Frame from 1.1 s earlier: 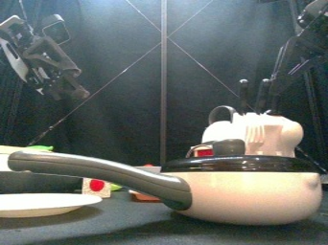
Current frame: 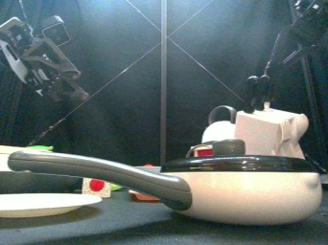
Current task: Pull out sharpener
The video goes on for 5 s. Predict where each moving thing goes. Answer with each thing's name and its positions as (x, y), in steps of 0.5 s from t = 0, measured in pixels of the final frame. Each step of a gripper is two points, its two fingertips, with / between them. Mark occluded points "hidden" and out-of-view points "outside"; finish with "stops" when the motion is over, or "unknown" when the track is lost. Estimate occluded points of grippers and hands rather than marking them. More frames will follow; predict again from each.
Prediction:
sharpening rod with black handle: (267, 105) (270, 101) (274, 97) (280, 93) (284, 91) (280, 90) (265, 85) (266, 85) (275, 81) (278, 79) (282, 81)
white knife block: (269, 146) (270, 148) (272, 149) (277, 149) (281, 147) (275, 147) (263, 146) (259, 150) (273, 147) (279, 145) (276, 148)
robot's right gripper: (269, 70)/(268, 70) (270, 68)/(272, 69) (276, 64)/(278, 66) (283, 53)/(287, 56) (288, 50)/(292, 54) (285, 48)/(290, 51) (262, 47)/(269, 50) (270, 48)/(278, 53) (278, 42)/(286, 47) (278, 40)/(287, 45) (287, 46)/(296, 51)

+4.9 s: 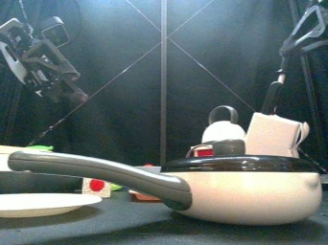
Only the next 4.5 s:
sharpening rod with black handle: (280, 82) (286, 76) (287, 68) (278, 64) (269, 63) (271, 64) (272, 65) (273, 67) (270, 71) (271, 71)
white knife block: (273, 149) (288, 144) (291, 133) (287, 126) (282, 123) (287, 124) (291, 125) (293, 138) (295, 146) (292, 148)
robot's right gripper: (283, 43)/(292, 48) (289, 38)/(298, 43) (288, 31)/(297, 37) (279, 15)/(288, 21) (267, 33)/(277, 38) (269, 44)/(278, 51) (265, 35)/(271, 45) (262, 37)/(268, 48) (259, 45)/(266, 54) (263, 42)/(269, 51)

